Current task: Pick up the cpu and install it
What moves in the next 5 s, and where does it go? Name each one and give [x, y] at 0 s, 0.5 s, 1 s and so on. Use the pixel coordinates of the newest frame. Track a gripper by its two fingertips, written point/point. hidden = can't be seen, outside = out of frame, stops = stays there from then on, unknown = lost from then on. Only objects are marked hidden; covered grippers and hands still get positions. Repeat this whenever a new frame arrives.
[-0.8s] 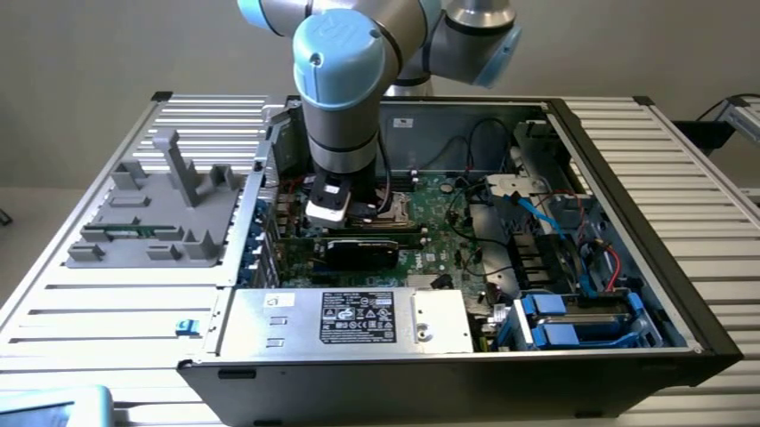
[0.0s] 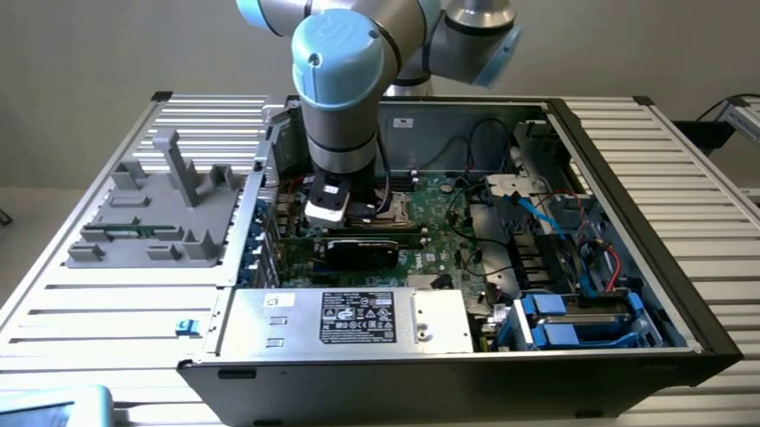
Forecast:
gripper: [348, 221]/[348, 222] [348, 222]/[348, 222] [348, 222]/[348, 222] [348, 219]/[348, 219] [347, 210]/[348, 210] [348, 201]/[349, 201] [350, 195]/[351, 196] stops

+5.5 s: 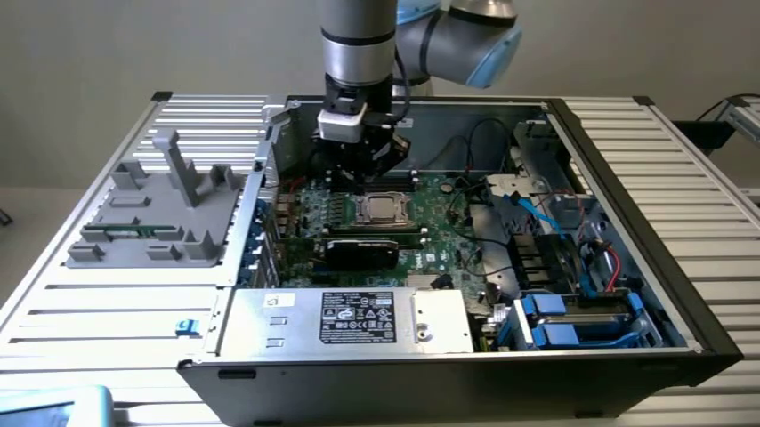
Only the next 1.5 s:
gripper: [361, 192]/[362, 192] [374, 190]/[375, 191] [383, 188]/[384, 188] [388, 186]/[389, 186]

